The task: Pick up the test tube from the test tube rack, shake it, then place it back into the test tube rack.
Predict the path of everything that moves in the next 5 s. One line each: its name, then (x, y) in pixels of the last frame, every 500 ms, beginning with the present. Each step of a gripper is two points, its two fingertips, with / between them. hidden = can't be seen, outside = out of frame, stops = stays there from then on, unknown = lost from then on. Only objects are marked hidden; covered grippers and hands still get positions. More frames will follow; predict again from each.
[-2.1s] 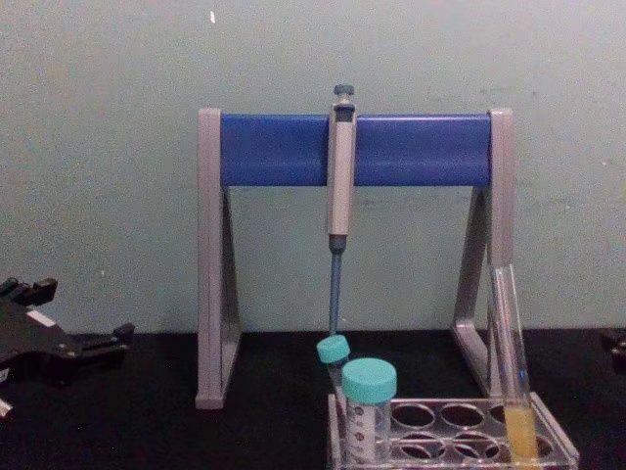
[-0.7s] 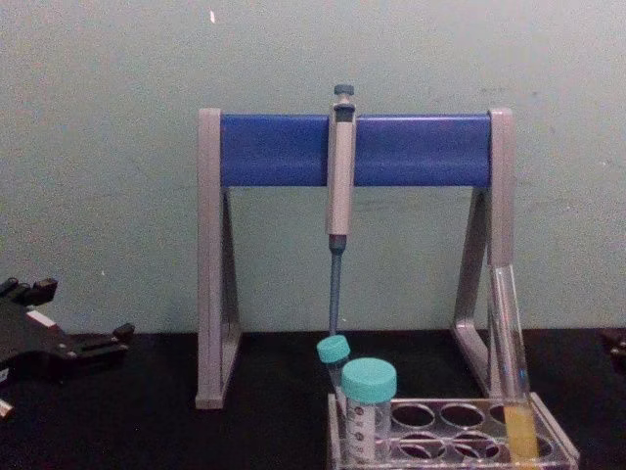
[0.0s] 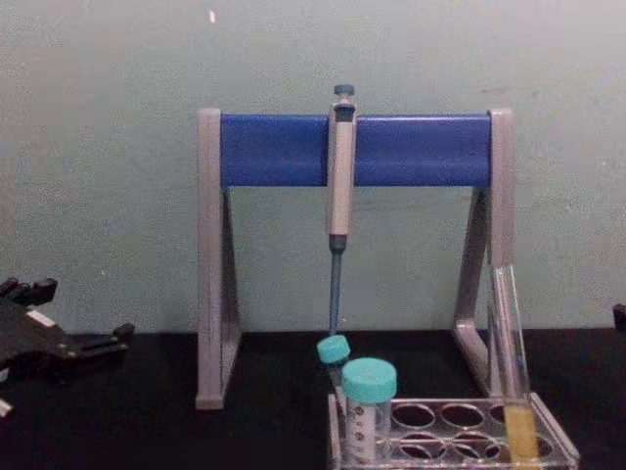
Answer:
glass test tube with yellow liquid: (515, 375) (515, 375) (515, 375) (515, 375) (515, 375) (515, 375) (515, 375) (515, 375) (515, 375) (527, 374) (530, 373)
robot's right gripper: (622, 315)/outside (611, 279)/outside (545, 281)/(597, 237) (503, 303)/(552, 267) (484, 315)/(530, 282) (473, 320)/(517, 292) (470, 330)/(515, 303) (471, 327)/(516, 300) (474, 324)/(510, 302) (487, 317)/(501, 309) (490, 316)/(501, 309)

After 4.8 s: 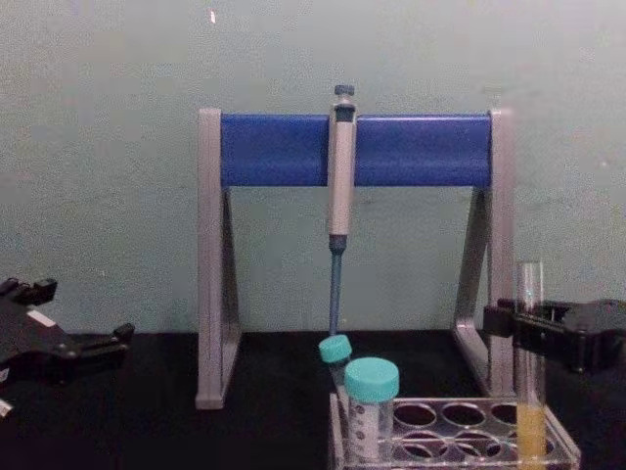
glass test tube with yellow liquid: (530, 373) (530, 373) (530, 367) (532, 348) (534, 323) (539, 274) (530, 246) (505, 255) (514, 266) (552, 269) (538, 256)
robot's right gripper: (490, 316)/(501, 310) (490, 316)/(501, 310) (487, 309)/(498, 301) (485, 276)/(495, 264) (495, 253)/(504, 241) (506, 190)/(516, 181) (503, 166)/(514, 160) (455, 171)/(465, 164) (474, 189)/(484, 182) (528, 191)/(539, 184) (507, 181)/(518, 175)

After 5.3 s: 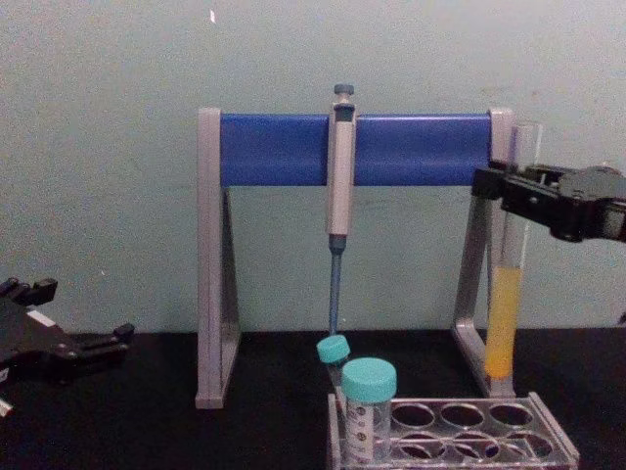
glass test tube with yellow liquid: (513, 251) (526, 257) (539, 262) (552, 268) (539, 269) (526, 270) (513, 271) (505, 258) (498, 244) (515, 254) (545, 275)
robot's right gripper: (478, 177)/(489, 171) (436, 196)/(446, 189) (480, 215)/(489, 206) (513, 194)/(524, 187) (481, 176)/(492, 170) (441, 176)/(451, 170) (474, 190)/(484, 183) (502, 171)/(512, 165) (463, 165)/(473, 159) (477, 175)/(486, 169) (505, 195)/(514, 188)

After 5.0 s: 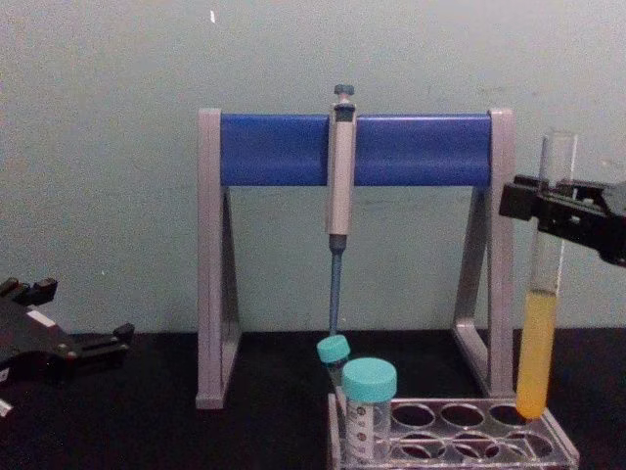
glass test tube with yellow liquid: (545, 275) (545, 304) (542, 324) (536, 346) (531, 358) (526, 369) (525, 372) (528, 374) (522, 375) (514, 376) (514, 376)
robot's right gripper: (505, 195)/(514, 188) (505, 224)/(513, 216) (501, 241)/(510, 234) (493, 275)/(501, 267) (487, 301)/(495, 293) (482, 312)/(490, 304) (480, 320)/(489, 312) (483, 321)/(491, 313) (483, 321)/(491, 313) (473, 326)/(493, 308) (467, 334)/(503, 302)

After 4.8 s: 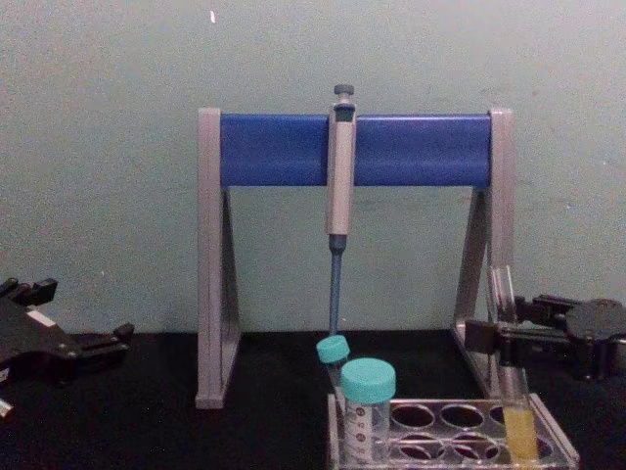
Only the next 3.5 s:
robot's right gripper: (468, 332)/(499, 304) (467, 334)/(503, 302) (508, 217)/(550, 192) (582, 236)/outside (580, 352)/outside stops

